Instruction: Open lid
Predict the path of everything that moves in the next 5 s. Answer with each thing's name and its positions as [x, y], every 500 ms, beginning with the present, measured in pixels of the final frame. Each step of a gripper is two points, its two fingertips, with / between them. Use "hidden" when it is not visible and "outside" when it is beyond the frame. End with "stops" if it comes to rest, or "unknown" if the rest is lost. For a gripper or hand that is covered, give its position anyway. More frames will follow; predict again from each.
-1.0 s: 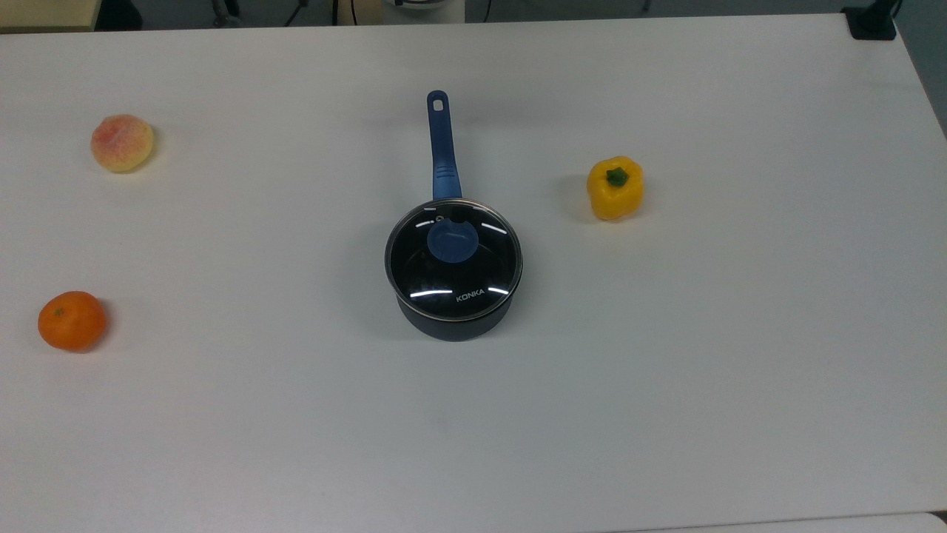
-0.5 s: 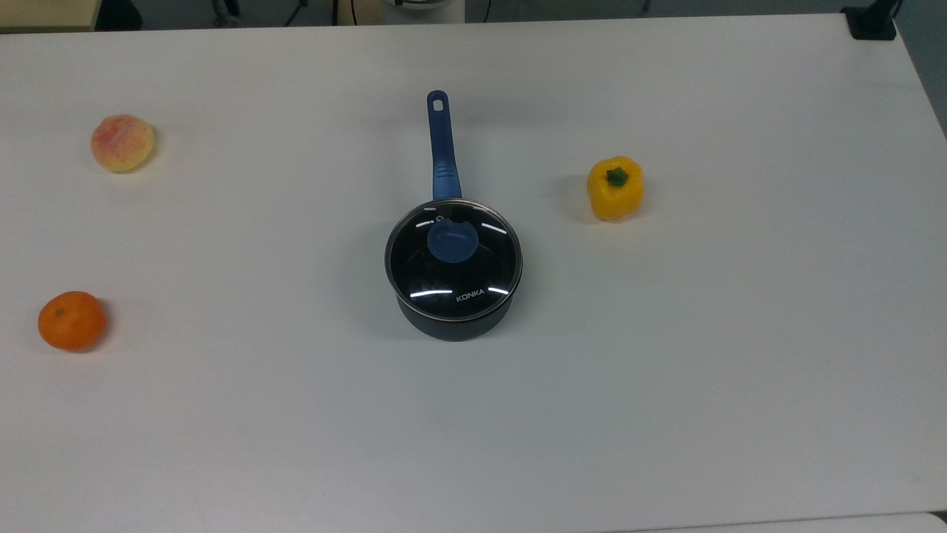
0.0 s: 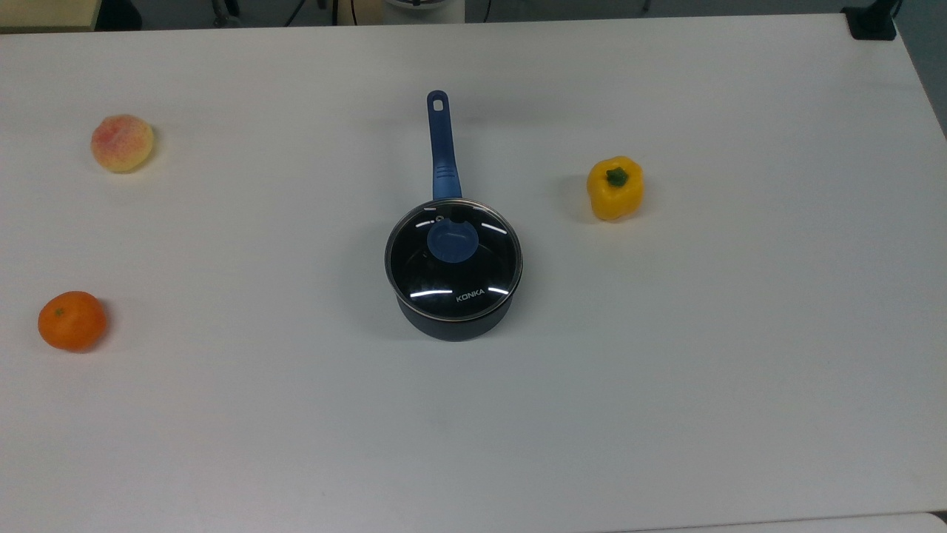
glass lid with blue knob: [453, 259] [453, 259] [453, 259] [453, 259] [453, 259] [450, 259] [446, 259] [445, 259] [443, 248] [418, 195] [382, 102]
black two-finger gripper: outside [348, 41]/[438, 36] [376, 98]/[464, 95] [396, 173]/[480, 180] [409, 216]/[489, 224] [414, 234]/[486, 241] [416, 241]/[475, 246] [416, 241]/[475, 246] [412, 222]/[474, 228] [385, 173]/[450, 176] [349, 84]/[411, 81]

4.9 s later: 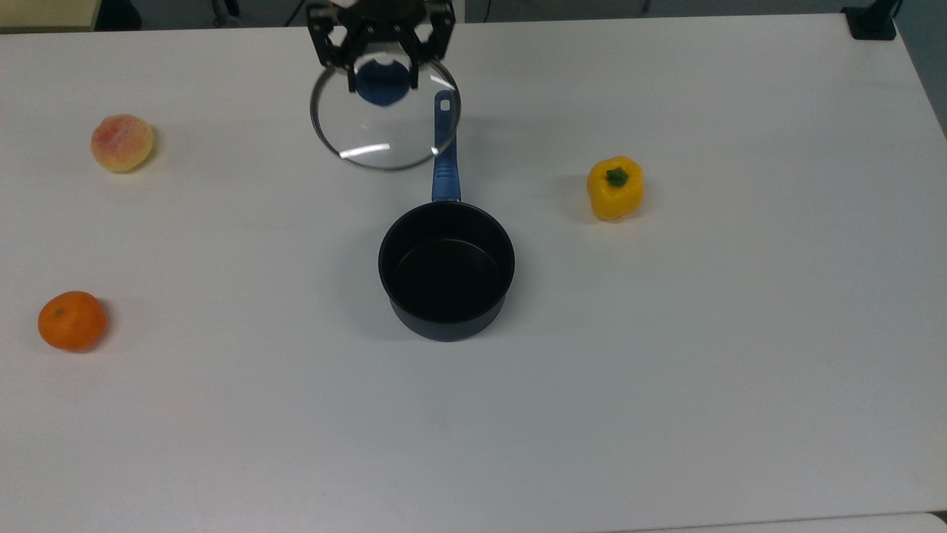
glass lid with blue knob: [385, 108] [360, 56] [357, 70] [366, 117] [378, 135] stops
black two-finger gripper: [352, 90]/[414, 87] [328, 40]/[385, 34] [326, 58]/[379, 54] [338, 104]/[387, 100] [352, 120]/[400, 118] [355, 123]/[405, 121] [338, 108]/[403, 108] [308, 54]/[388, 57] outside outside [342, 38]/[434, 36]

